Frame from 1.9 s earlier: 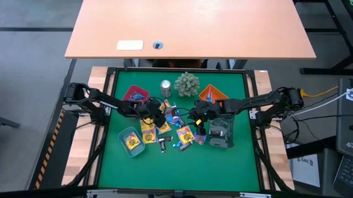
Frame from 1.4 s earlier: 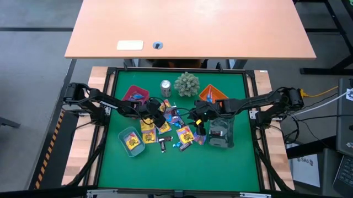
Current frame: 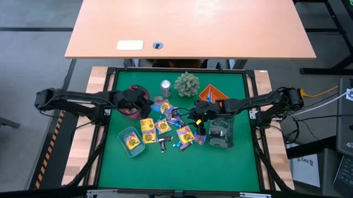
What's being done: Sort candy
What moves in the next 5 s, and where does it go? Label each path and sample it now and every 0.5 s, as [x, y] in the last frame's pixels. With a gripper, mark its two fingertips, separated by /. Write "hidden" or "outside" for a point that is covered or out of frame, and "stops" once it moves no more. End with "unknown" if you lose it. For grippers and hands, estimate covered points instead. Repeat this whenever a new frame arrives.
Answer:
purple and blue candy packet: [157, 103] [138, 102] [133, 103] [133, 103] [133, 104] [133, 105] [133, 107] hidden hidden [132, 107] [132, 107]
robot's left gripper: [153, 103]/[153, 103] [135, 99]/[135, 99] [130, 100]/[130, 100] [130, 99]/[130, 99] [130, 99]/[130, 99] [129, 98]/[131, 100] [136, 98]/[139, 101] [152, 107]/[153, 112] [162, 127]/[161, 134] [164, 132]/[163, 138] [162, 128]/[162, 134]

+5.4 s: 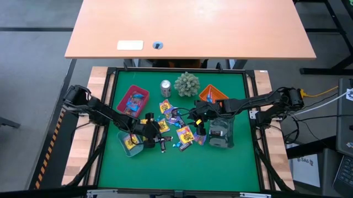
yellow Sour Patch packet: [162, 127] [162, 127] [161, 128] [153, 132] [140, 136] [132, 139] stops
robot's left gripper: [161, 129]/[161, 133] [161, 131]/[161, 132] [163, 130]/[163, 130] [145, 140]/[145, 140] [128, 144]/[128, 144] [128, 141]/[128, 141] [130, 138]/[130, 139] [132, 137]/[133, 141] [136, 135]/[137, 139] stops
robot's right gripper: [188, 124]/[188, 119] [188, 124]/[188, 119] [188, 124]/[188, 119] [188, 124]/[188, 119] [188, 124]/[188, 119] [188, 124]/[188, 119] [188, 124]/[188, 119] [183, 123]/[183, 117] [174, 122]/[174, 117] [173, 126]/[173, 121] [175, 127]/[175, 122]

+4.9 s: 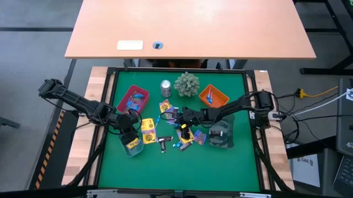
blue lollipop: [175, 124] [174, 124] [173, 125] [173, 125] [173, 128] [175, 123] [199, 99] hidden hidden hidden hidden
robot's left gripper: [138, 134]/[138, 137] [138, 134]/[138, 137] [138, 134]/[138, 137] [138, 134]/[138, 137] [138, 134]/[139, 137] [143, 131]/[144, 134] [147, 123]/[149, 126] [150, 116]/[151, 120] [155, 120]/[156, 125] [157, 127]/[158, 132] [153, 122]/[154, 126]
robot's right gripper: [174, 128]/[175, 123] [175, 126]/[176, 122] [177, 126]/[178, 121] [177, 126]/[177, 123] [177, 129]/[177, 126] [179, 124]/[179, 121] [202, 101]/[203, 98] [214, 96]/[215, 93] [213, 98]/[215, 91] [211, 101]/[213, 94] [211, 101]/[213, 94]

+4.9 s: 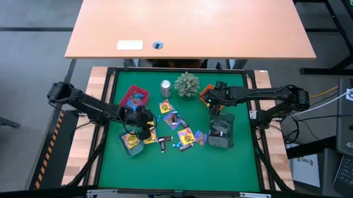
yellow Sour Patch packet: [147, 125] [147, 125] [148, 125] [148, 125] [147, 125] [143, 128] [134, 136] [131, 140] [130, 141] [129, 143] [129, 144]
robot's left gripper: [153, 122]/[154, 126] [152, 123]/[153, 127] [151, 123]/[152, 127] [151, 125]/[151, 125] [152, 125]/[152, 125] [150, 132]/[150, 132] [136, 143]/[136, 143] [130, 144]/[130, 144] [132, 141]/[132, 141] [133, 138]/[133, 142] [138, 140]/[138, 144]

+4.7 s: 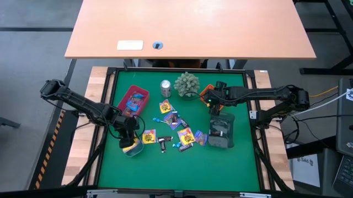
robot's left gripper: [134, 139]/[134, 143] [145, 140]/[144, 143] [155, 127]/[155, 131] [155, 123]/[156, 127] stops
robot's right gripper: [211, 101]/[213, 94] [211, 101]/[213, 94] [200, 107]/[201, 100] [190, 121]/[190, 113] [186, 124]/[189, 117] [181, 126]/[184, 119] [182, 124]/[185, 118] [182, 126]/[185, 119] [183, 125]/[185, 121] [184, 126]/[185, 122] [186, 127]/[187, 123]

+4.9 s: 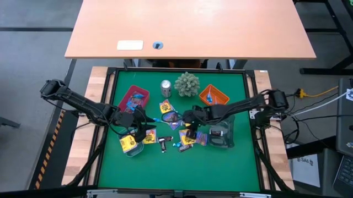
robot's left gripper: [155, 122]/[156, 127] [155, 122]/[156, 127] [156, 121]/[157, 125] [164, 115]/[164, 119] [167, 118]/[168, 122] [163, 119]/[163, 124] [162, 119]/[163, 123] [164, 118]/[164, 123] [167, 117]/[168, 122] [164, 115]/[164, 120] [164, 116]/[165, 120]
robot's right gripper: [185, 126]/[186, 122] [205, 129]/[206, 126] [223, 128]/[223, 124] [224, 127]/[224, 123] [223, 126]/[225, 118] stops

